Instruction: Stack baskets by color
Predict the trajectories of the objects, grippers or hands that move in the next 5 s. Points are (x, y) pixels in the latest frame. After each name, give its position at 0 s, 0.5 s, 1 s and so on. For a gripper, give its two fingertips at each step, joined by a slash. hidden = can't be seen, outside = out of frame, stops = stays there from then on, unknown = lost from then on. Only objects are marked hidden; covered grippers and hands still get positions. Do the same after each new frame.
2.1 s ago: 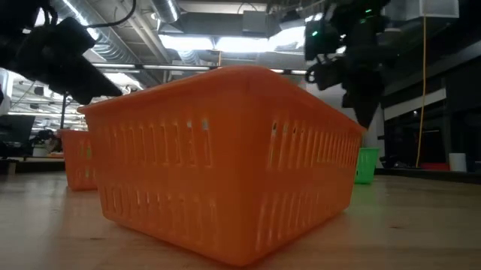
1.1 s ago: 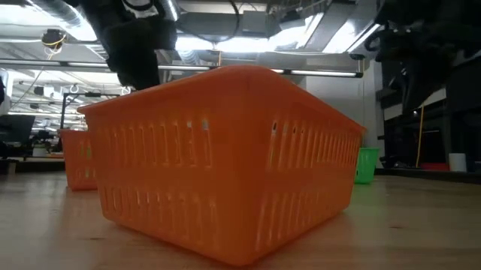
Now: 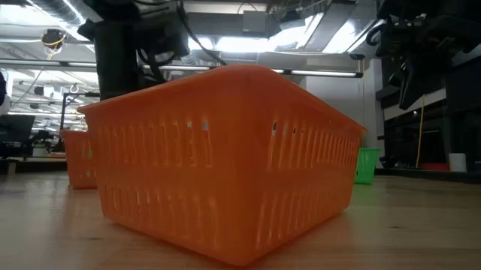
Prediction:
orange plastic basket: (123, 160) (136, 122) (156, 103) hidden hidden hidden hidden hidden hidden hidden hidden
robot's left gripper: (133, 167)/(134, 168) (149, 134)/(149, 134) (188, 100)/(188, 100) (191, 124)/(191, 124) (193, 128)/(192, 129) (195, 123)/(193, 125) (193, 129)/(192, 132) (196, 118)/(195, 121) (227, 60)/(228, 57) (226, 35)/(223, 26) (256, 85)/(248, 70)

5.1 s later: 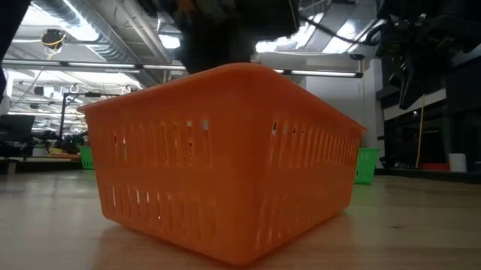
orange plastic basket: (223, 161) (204, 163) (177, 162) (164, 161) (171, 160) (171, 160) (171, 160) (171, 160) (171, 156) (174, 134) (176, 112)
robot's left gripper: (252, 133)/(246, 125) (218, 166)/(212, 162) (169, 165)/(163, 164) (176, 153)/(172, 154) (187, 121)/(186, 123) (165, 116)/(166, 117) (172, 120)/(175, 120) (165, 141)/(170, 142) (167, 148)/(172, 149) (163, 167)/(164, 167) (185, 109)/(185, 109)

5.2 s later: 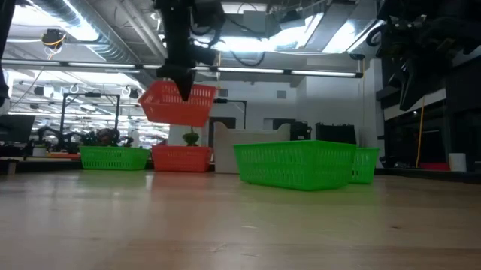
orange plastic basket: (177, 103) (183, 113) (179, 131) (180, 146) (180, 146) (180, 154) stops
robot's left gripper: (188, 100)/(188, 100) (191, 107)/(191, 107) (188, 127)/(188, 127) (191, 123)/(190, 125) (199, 110)/(198, 113) (190, 131)/(189, 134) (198, 118)/(197, 121) (187, 150)/(186, 151) (192, 151)/(192, 152) (187, 128)/(187, 129) (162, 153)/(162, 155)

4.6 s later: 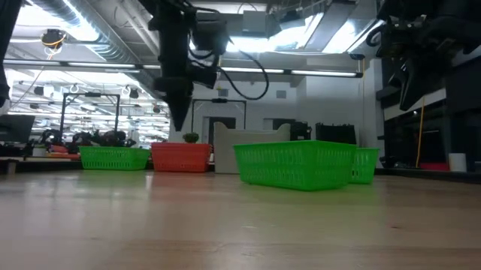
green plastic basket: (340, 165) (340, 165) (340, 165) (340, 165) (340, 165) (313, 164) (202, 160) (201, 160) (201, 160) hidden hidden
green plastic basket: (295, 165) (295, 165) (295, 165) (295, 165) (295, 165) (289, 165) (267, 164) (267, 164) (260, 164) (225, 163) (190, 161)
robot's left gripper: (182, 129)/(181, 130) (167, 152)/(166, 154) (175, 150)/(174, 152) (187, 107)/(186, 108) (156, 108)/(154, 109) (123, 109)/(121, 110) (122, 106)/(121, 107) (156, 106)/(155, 107) (146, 111)/(145, 112) (157, 110)/(156, 111) (203, 109)/(206, 109)
robot's right gripper: (404, 117)/(402, 119) (404, 117)/(402, 119) (404, 117)/(402, 119) (374, 110)/(372, 112) (340, 137)/(340, 138) (282, 168)/(283, 168) (279, 101)/(279, 102) (392, 118)/(393, 119) (312, 183)/(313, 184) (329, 119)/(329, 119) (411, 97)/(411, 97)

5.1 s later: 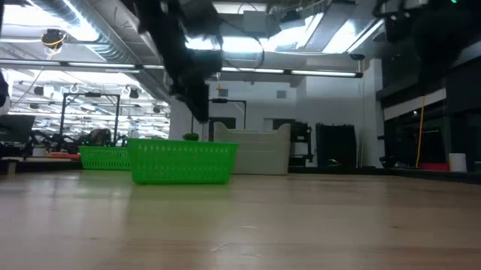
robot's left gripper: (206, 120)/(209, 120) (226, 146)/(229, 145) (229, 146)/(232, 145) (233, 147)/(236, 146) (217, 153)/(219, 154) (190, 162)/(190, 163) (149, 123)/(149, 123) (112, 119)/(112, 119) (109, 121)/(109, 121) (114, 120)/(112, 122) (116, 116)/(113, 119)
robot's right gripper: (420, 104)/(421, 105) (439, 126)/(439, 127) (437, 126)/(437, 127) (437, 126)/(437, 126) (436, 126)/(436, 126) (435, 126)/(436, 126) (433, 125)/(433, 126) (426, 124)/(427, 124) stops

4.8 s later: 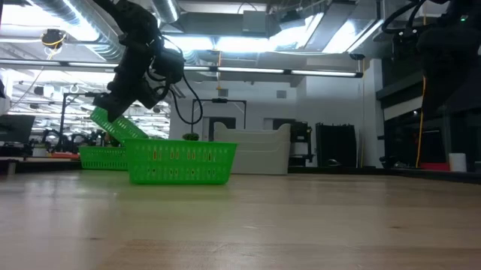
green plastic basket: (120, 129) (124, 131) (120, 142) (116, 152) (114, 156) stops
green plastic basket: (180, 161) (180, 161) (180, 161) (180, 161) (180, 161) (180, 161) (145, 147) (119, 124) (115, 114) (114, 133) (114, 145)
robot's left gripper: (115, 116)/(111, 119) (119, 116)/(115, 120) (119, 116)/(116, 120) (170, 127)/(170, 128) (194, 137)/(194, 136) (192, 154)/(192, 155) (163, 165)/(163, 165) (140, 105)/(140, 105) (123, 110)/(123, 110) (126, 113)/(125, 114) (137, 101)/(133, 105)

